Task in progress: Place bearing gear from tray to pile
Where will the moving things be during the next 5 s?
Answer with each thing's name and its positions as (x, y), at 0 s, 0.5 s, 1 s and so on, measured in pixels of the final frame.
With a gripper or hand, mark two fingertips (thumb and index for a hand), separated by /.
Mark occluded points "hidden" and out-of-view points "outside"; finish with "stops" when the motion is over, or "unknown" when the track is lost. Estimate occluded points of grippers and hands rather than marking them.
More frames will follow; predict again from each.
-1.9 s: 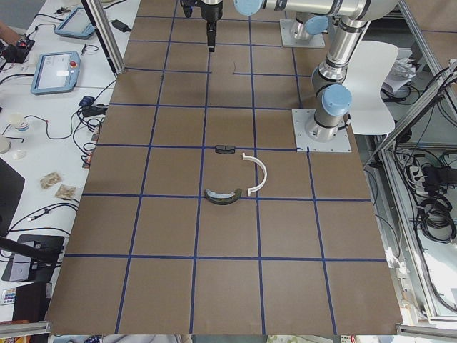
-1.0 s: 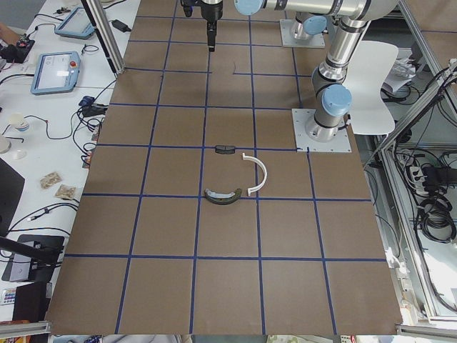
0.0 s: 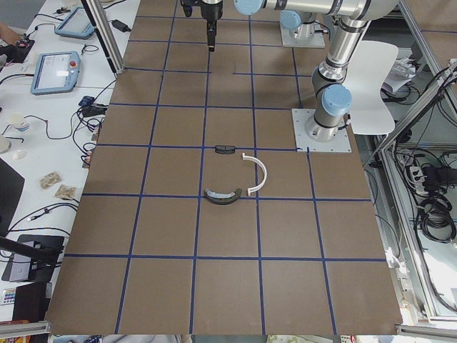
robot's right gripper: outside outside outside outside outside outside outside outside (204, 15)/(202, 13) (209, 45)/(208, 43) (218, 71)/(217, 68)

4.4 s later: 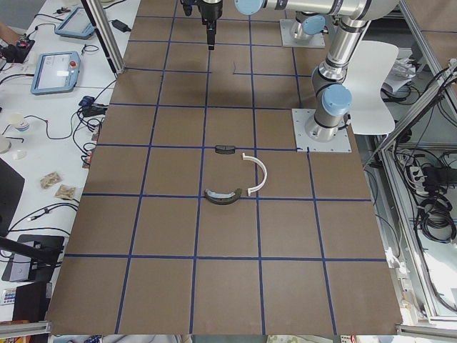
small black bearing gear: hidden hidden hidden (217, 74) (217, 74) (217, 74) (217, 74) (217, 74) (217, 74) (213, 77) (206, 81)
robot's left gripper: (211, 50)/(212, 34) (211, 50)/(212, 34) (211, 50)/(212, 34) (211, 51)/(212, 35) (203, 53)/(203, 38) (211, 63)/(211, 51) (216, 76)/(215, 64) (218, 80)/(218, 69) (218, 79)/(217, 74) (215, 75)/(215, 71) (208, 79)/(208, 75)
robot's right gripper: (208, 36)/(206, 34) (216, 66)/(215, 64) (217, 74)/(216, 70) (204, 44)/(202, 34) (202, 3)/outside outside outside outside outside outside outside

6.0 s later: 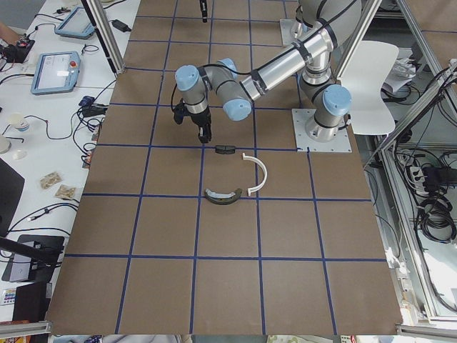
small black bearing gear: (204, 141) (209, 149) (215, 156) (218, 162) stops
small black bearing gear: (205, 21) (208, 39) (211, 58) (214, 71) hidden (214, 71) stops
robot's left gripper: (210, 144)/(211, 139) (218, 160)/(218, 155) (214, 162)/(215, 151) (203, 132)/(206, 116) (200, 101)/(201, 86) (203, 77)/(203, 64) (210, 69)/(210, 58) (214, 72)/(213, 63) (215, 75)/(214, 66) (215, 75)/(215, 68) (215, 73)/(215, 70)
robot's right gripper: (206, 30)/(206, 27) (215, 66)/(216, 63) (215, 73)/(215, 70) (212, 71)/(213, 65) (204, 40)/(205, 30) (213, 0)/outside outside stops

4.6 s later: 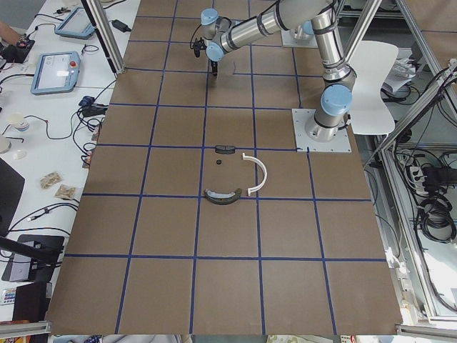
small black bearing gear: (214, 71) (211, 71) (207, 73) (209, 103) (215, 145) (217, 171) (214, 168) (213, 167) (214, 168) stops
operator's hand: (21, 39)/(24, 43) (17, 42)/(17, 45) stops
robot's left gripper: (216, 75)/(215, 69) (214, 72)/(214, 69) (208, 75)/(207, 72) (204, 107)/(204, 104) (217, 156)/(218, 152) (224, 173)/(224, 168) (216, 166)/(216, 161) (216, 165)/(216, 161) (218, 166)/(218, 162) (219, 167)/(219, 162) (216, 161)/(217, 148)

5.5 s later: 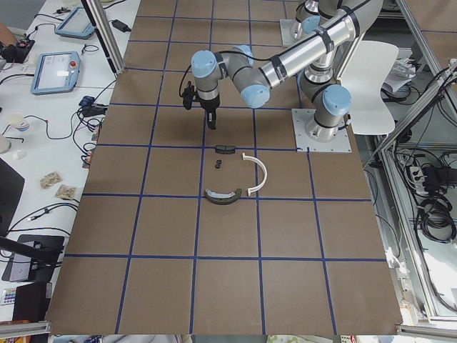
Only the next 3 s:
robot's left gripper: (214, 130)/(214, 118) (208, 77)/(207, 66) (214, 45)/(214, 31) (214, 50)/(215, 36) stops

